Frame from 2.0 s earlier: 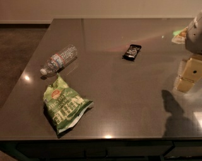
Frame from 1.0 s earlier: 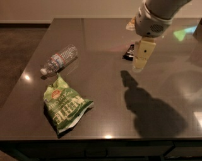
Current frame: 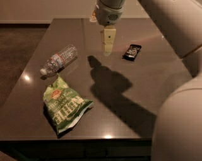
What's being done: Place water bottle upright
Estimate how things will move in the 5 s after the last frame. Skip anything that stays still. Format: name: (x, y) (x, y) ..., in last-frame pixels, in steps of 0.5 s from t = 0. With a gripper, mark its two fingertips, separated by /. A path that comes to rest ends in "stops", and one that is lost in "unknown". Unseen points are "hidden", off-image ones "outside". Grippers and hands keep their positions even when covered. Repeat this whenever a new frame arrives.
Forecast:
clear plastic water bottle: (60, 60) (60, 60) (60, 60) (60, 60) (60, 60) (60, 60) (60, 60) (58, 58) (57, 55) (53, 47) (53, 38)
robot gripper: (107, 54)/(91, 20) (96, 57)/(76, 24) (88, 60)/(63, 30) (81, 62)/(53, 36) (76, 64)/(47, 42) (73, 67)/(46, 48) (66, 66)/(52, 56) (63, 64)/(53, 56) (61, 60)/(53, 53) (57, 54)/(50, 46) (55, 46)/(52, 37)

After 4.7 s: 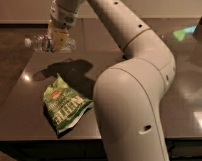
clear plastic water bottle: (52, 44) (54, 35) (57, 32) (58, 32) (60, 32) (64, 32) (66, 32) (69, 33) (70, 35) (71, 37) (71, 39)
robot gripper: (55, 51)/(50, 43) (55, 43)/(53, 34) (55, 39)/(55, 31) (54, 39)/(55, 31) (55, 39)/(57, 31) (58, 37)/(61, 30) (60, 37)/(63, 30) (63, 38)/(66, 31) (64, 39)/(68, 32) (65, 41)/(69, 33) (65, 42)/(69, 35)

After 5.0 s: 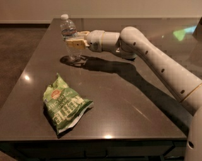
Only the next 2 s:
clear plastic water bottle: (71, 39) (71, 39) (71, 40) (62, 44) (36, 55)
robot gripper: (65, 42)/(69, 35) (65, 43)/(70, 36) (66, 44)/(70, 36) (65, 48)/(74, 34) (65, 53)/(81, 32)

